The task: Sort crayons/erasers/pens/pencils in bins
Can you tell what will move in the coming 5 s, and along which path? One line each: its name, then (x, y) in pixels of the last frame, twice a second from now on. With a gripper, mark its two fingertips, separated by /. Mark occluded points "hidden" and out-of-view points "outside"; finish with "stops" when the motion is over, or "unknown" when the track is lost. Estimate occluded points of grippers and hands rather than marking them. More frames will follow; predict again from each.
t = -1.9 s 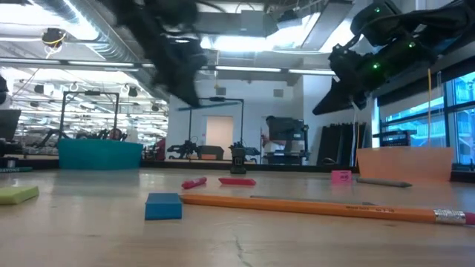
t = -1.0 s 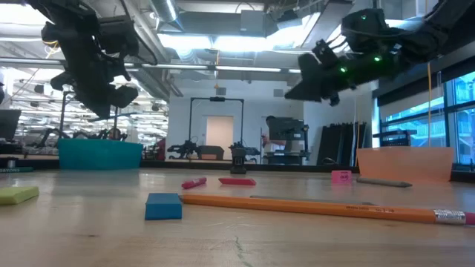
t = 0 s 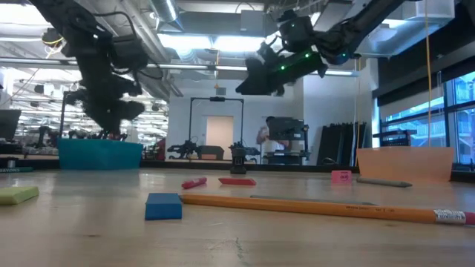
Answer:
red eraser: (237, 181) (237, 181) (237, 181) (237, 181) (235, 181) (233, 181) (231, 159) (230, 134) (232, 127) (229, 126) (225, 127)
robot's left gripper: (113, 133)/(120, 135) (165, 126)/(167, 126) (184, 121)/(186, 119) (197, 146)/(197, 145) (206, 154)/(206, 154) (207, 152)/(206, 152) (207, 151)/(209, 150) (220, 141)/(221, 137) (225, 134)/(228, 124) (226, 132)/(227, 127) (223, 136)/(223, 136)
robot's right gripper: (235, 90)/(240, 92) (222, 123)/(224, 125) (209, 135)/(208, 137) (231, 161)/(226, 163) (248, 185)/(246, 184) (237, 185)/(237, 184) (234, 152)/(234, 150) (235, 141)/(234, 136) (238, 132)/(237, 127) (233, 127)/(232, 121) (237, 130)/(234, 119)

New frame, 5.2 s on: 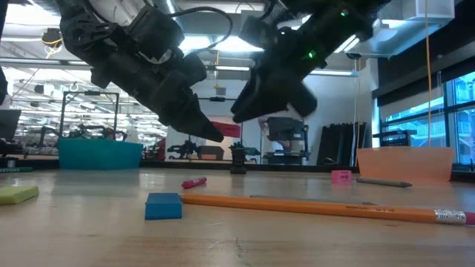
red eraser: (224, 129) (222, 124) (226, 115) (257, 106) (313, 112) (368, 133) hidden hidden hidden hidden hidden
pink block eraser: (341, 177) (341, 177) (341, 177) (341, 177) (341, 177) (341, 177) (341, 177) (341, 177) (342, 177) (330, 151) (385, 130)
robot's left gripper: (221, 139)/(221, 139) (218, 135)/(218, 135) (225, 121)/(224, 121) (225, 119)/(226, 120) (214, 132)/(218, 133) (210, 138)/(213, 140) (209, 138)/(213, 140) (209, 138)/(213, 140) (212, 135)/(216, 137) (212, 136)/(216, 137) (210, 139)/(213, 141)
robot's right gripper: (234, 122)/(232, 114) (227, 118)/(225, 119) (227, 119)/(226, 119) (256, 115)/(256, 115) (327, 109)/(328, 108) (374, 121)/(376, 120) (368, 138)/(373, 134) (342, 144)/(331, 143) (345, 180)/(332, 178) (319, 158)/(318, 157) (380, 126)/(382, 123)

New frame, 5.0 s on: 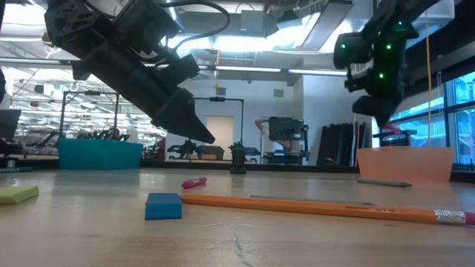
yellow eraser: (15, 194) (15, 194) (15, 194) (15, 194) (15, 194) (37, 193) (73, 192) (83, 194) (82, 194) (83, 194) (90, 194)
robot's left gripper: (210, 139)/(213, 141) (212, 142)/(214, 143) (212, 141)/(217, 139) (175, 146)/(172, 136) outside (22, 188)/outside (91, 182)/(60, 190) (86, 191)/(65, 194) (103, 159)/(85, 160) (108, 182)/(56, 190) (107, 193)/(69, 194)
robot's right gripper: (381, 128)/(384, 125) (352, 139)/(361, 133) (265, 69)/(262, 83) (226, 126)/(226, 132) (154, 155)/(138, 151) (174, 170)/(161, 162) (171, 169)/(162, 162) (171, 170)/(165, 164) (195, 187)/(185, 176) (195, 186)/(185, 177) (203, 191)/(194, 181)

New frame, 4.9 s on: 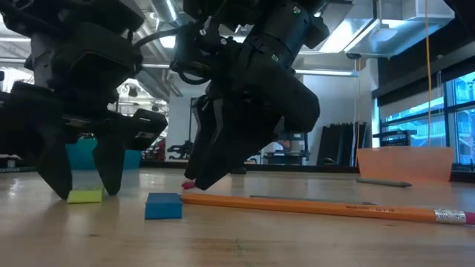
yellow eraser: (85, 194) (108, 191) (130, 188) (130, 188) (128, 188) (137, 188) (140, 187) (143, 186) (225, 154) (307, 122) (378, 133)
pink crayon: (194, 182) (194, 182) (194, 182) (194, 182) (194, 182) (194, 182) (194, 182) (194, 182) (209, 183) (224, 184) (229, 184)
robot's left gripper: (107, 193)/(62, 194) (114, 189)/(90, 192) (173, 128)/(163, 130) (195, 95)/(193, 99) (195, 13)/(198, 12) (194, 19)/(196, 19) (193, 25)/(196, 25) (192, 27)/(195, 28) (182, 37)/(185, 40) (180, 41)/(183, 44) (197, 44)/(198, 44)
robot's right gripper: (198, 188)/(189, 179) (220, 178)/(212, 169) (211, 106)/(212, 114) (155, 144)/(166, 152) (110, 184)/(128, 187) (146, 195)/(159, 190) (143, 195)/(153, 190) (150, 193)/(154, 190) (205, 144)/(206, 142) (312, 123)/(313, 121) (377, 133)/(381, 131)

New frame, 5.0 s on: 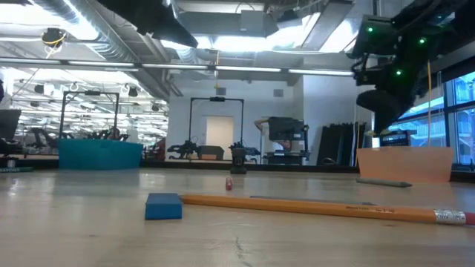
blue eraser: (163, 206) (163, 206) (163, 206) (163, 206) (163, 206) (163, 206) (182, 188) (214, 157) (246, 126) (270, 69) (275, 53)
orange pencil: (327, 208) (327, 208) (327, 208) (327, 208) (327, 208) (345, 211) (361, 212) (370, 211) (380, 210) stops
gray crayon: (313, 201) (313, 201) (313, 201) (313, 201) (313, 201) (320, 201) (325, 200) (330, 198) (334, 196) stops
robot's left gripper: (197, 44)/(198, 44) (203, 72)/(205, 73) (210, 126)/(211, 125) (172, 150)/(151, 147) (172, 176)/(139, 179) (179, 190)/(121, 196) (184, 207)/(135, 209) (187, 205)/(163, 207) (246, 123)/(239, 128) (268, 65)/(267, 72) (280, 43)/(281, 49)
robot's right gripper: (377, 133)/(381, 131) (389, 137)/(394, 135) (362, 135)/(373, 132) (307, 86)/(306, 96) (308, 107)/(307, 115) (306, 107)/(306, 116) (308, 122)/(308, 128) (305, 121)/(307, 125) (300, 96)/(303, 109) (278, 50)/(284, 73) (277, 43)/(282, 66)

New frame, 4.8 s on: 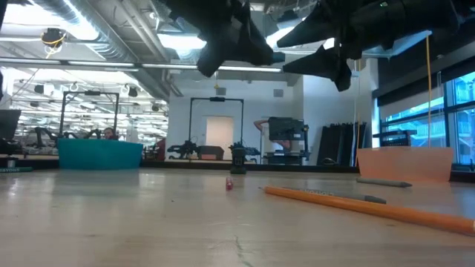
blue eraser: (272, 57) (280, 46) (295, 89) (356, 121) hidden hidden hidden hidden hidden hidden hidden
orange pencil: (380, 210) (380, 210) (380, 210) (380, 210) (380, 210) (380, 210) (369, 205) (354, 188) (315, 113) hidden hidden
gray crayon: (334, 196) (334, 196) (334, 196) (334, 196) (334, 196) (334, 196) (333, 193) (334, 191) (346, 187) (349, 185) (353, 184)
robot's left gripper: (272, 53)/(273, 60) (283, 42)/(284, 48) (285, 48)/(287, 53) (280, 86)/(277, 84) (297, 104)/(295, 102) (306, 147)/(299, 142) (280, 197)/(270, 197) (274, 198)/(273, 198) (251, 95)/(251, 95) (155, 102)/(155, 102) (102, 116)/(102, 116)
robot's right gripper: (277, 45)/(283, 69) (277, 44)/(279, 56) (289, 80)/(290, 82) (368, 124)/(371, 123) (393, 141)/(403, 137) (330, 120)/(346, 119) (313, 99)/(327, 102) (313, 98)/(326, 102) (317, 104)/(331, 105) (318, 105)/(334, 105) (314, 107)/(328, 107)

